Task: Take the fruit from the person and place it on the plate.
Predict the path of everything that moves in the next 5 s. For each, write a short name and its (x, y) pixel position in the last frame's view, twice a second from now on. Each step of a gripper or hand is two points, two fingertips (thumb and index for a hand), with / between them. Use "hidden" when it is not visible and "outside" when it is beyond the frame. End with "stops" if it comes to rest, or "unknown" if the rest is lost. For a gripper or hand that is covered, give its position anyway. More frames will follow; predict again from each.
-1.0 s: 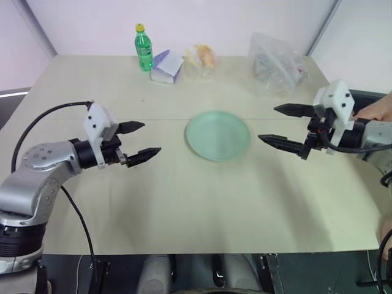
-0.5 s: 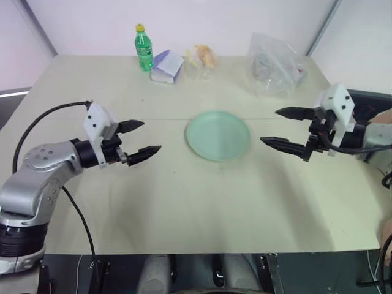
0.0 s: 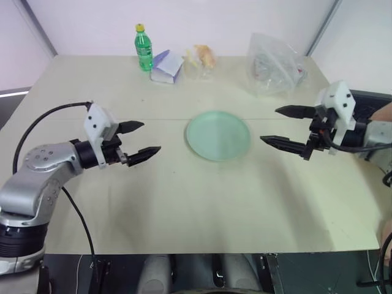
yellow banana: hidden (350, 89) (197, 13) (175, 34) (171, 37) (170, 36) (188, 60) (208, 92) (221, 116) (218, 132) (218, 135)
left gripper: (145, 124)/(161, 147) (149, 121)/(165, 146) (148, 116)/(165, 140) (146, 84)/(168, 106) (159, 53)/(183, 62) (167, 43)/(187, 46) (183, 74)/(196, 77) (201, 108)/(209, 111) (216, 128)/(223, 130) (217, 137)/(225, 141) (212, 135)/(219, 133)
right gripper: (275, 110)/(260, 137) (275, 110)/(260, 137) (277, 102)/(259, 127) (268, 70)/(246, 94) (257, 78)/(236, 102) (258, 81)/(236, 105) (264, 97)/(243, 120) (270, 109)/(249, 132) (274, 112)/(250, 135) (274, 113)/(250, 136) (271, 112)/(247, 135)
person's hand: (376, 126)/(365, 124) (357, 98)/(338, 86) outside (184, 18)/(167, 9) (181, 23)/(162, 13) (179, 21)/(160, 11) (261, 55)/(248, 49) (357, 121)/(337, 108) (374, 146)/(343, 132) (375, 149)/(344, 133) (372, 149)/(339, 132)

